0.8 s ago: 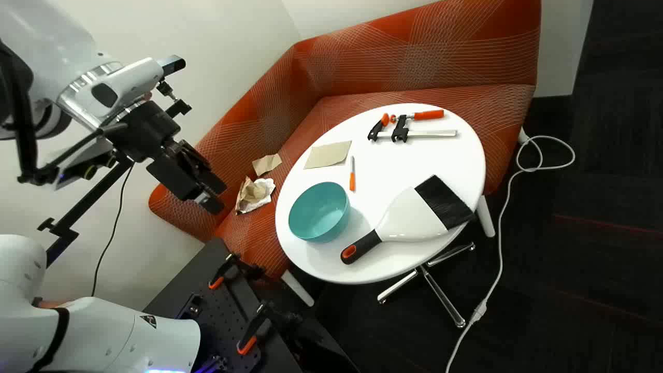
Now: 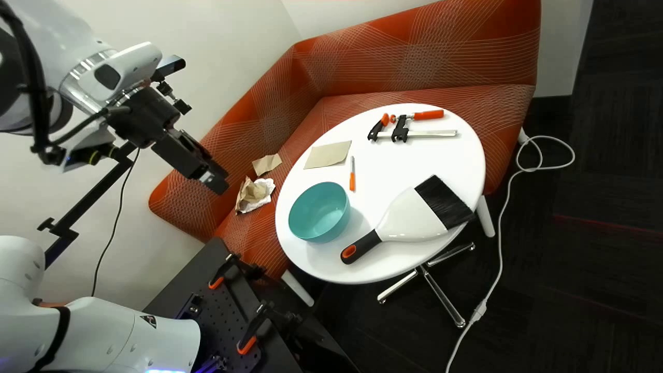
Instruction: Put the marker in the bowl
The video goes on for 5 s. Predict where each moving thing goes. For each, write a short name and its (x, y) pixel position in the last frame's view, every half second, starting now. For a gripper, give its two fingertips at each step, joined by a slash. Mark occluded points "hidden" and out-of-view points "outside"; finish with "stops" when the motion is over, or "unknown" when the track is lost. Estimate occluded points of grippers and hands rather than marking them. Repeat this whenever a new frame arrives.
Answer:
gripper: (226, 189)/(225, 178) (258, 135)/(243, 143) (286, 118)/(261, 132) (291, 120)/(264, 133) (305, 117)/(277, 132) (332, 136)/(304, 148) (345, 149)/(317, 161) (355, 154)/(328, 166) (363, 158)/(336, 169) (367, 165)/(341, 174) (364, 167)/(353, 171)

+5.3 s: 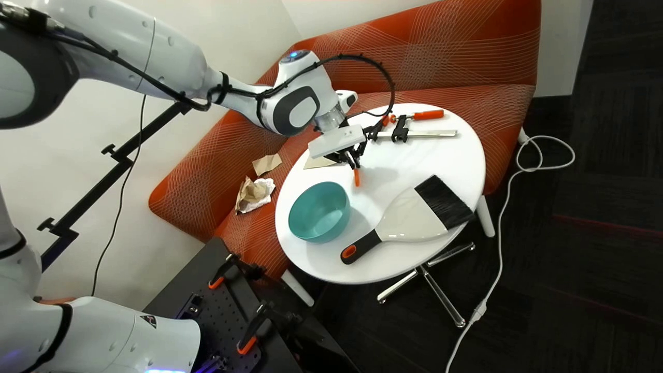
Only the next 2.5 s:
orange and grey marker: (355, 169) (334, 160) (313, 152) (311, 175) (322, 208) (326, 217)
gripper: (359, 166)/(355, 167) (340, 130)/(336, 132) (316, 137)/(313, 139) (315, 174)/(311, 175) (318, 204)/(314, 204) (325, 205)/(306, 202)

